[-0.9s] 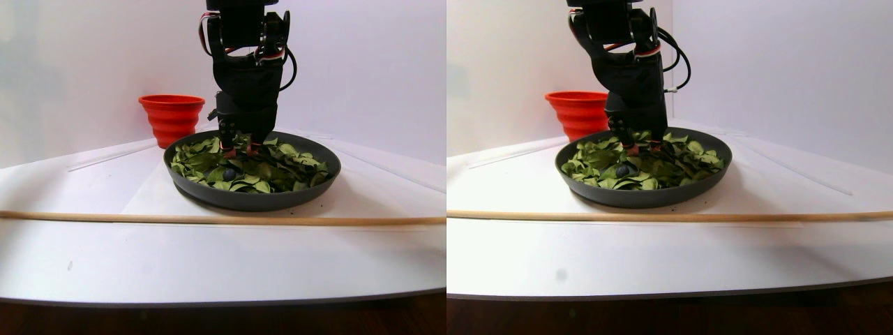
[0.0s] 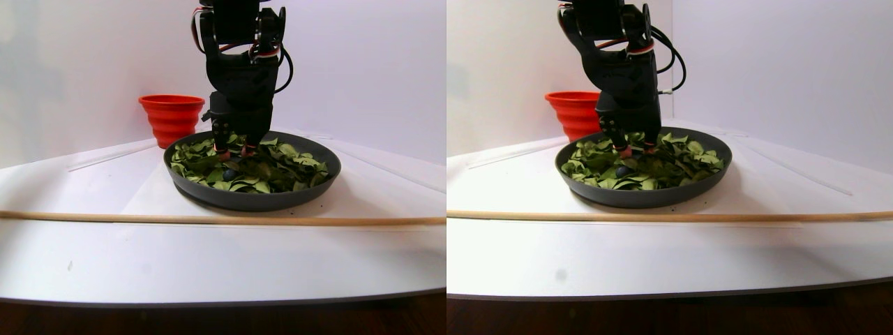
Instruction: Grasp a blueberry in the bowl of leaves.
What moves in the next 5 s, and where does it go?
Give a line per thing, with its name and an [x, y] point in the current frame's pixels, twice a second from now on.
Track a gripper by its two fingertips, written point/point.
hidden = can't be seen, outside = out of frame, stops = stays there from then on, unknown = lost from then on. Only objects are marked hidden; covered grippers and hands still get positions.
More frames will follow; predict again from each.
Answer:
black gripper with red fingertips: [226, 159]/[248, 156] [225, 159]/[248, 156] [225, 158]/[248, 156] [224, 156]/[248, 154] [223, 154]/[248, 151] [221, 159]/[248, 156] [219, 164]/[247, 161] [218, 170]/[246, 167] [216, 176]/[245, 172] stops

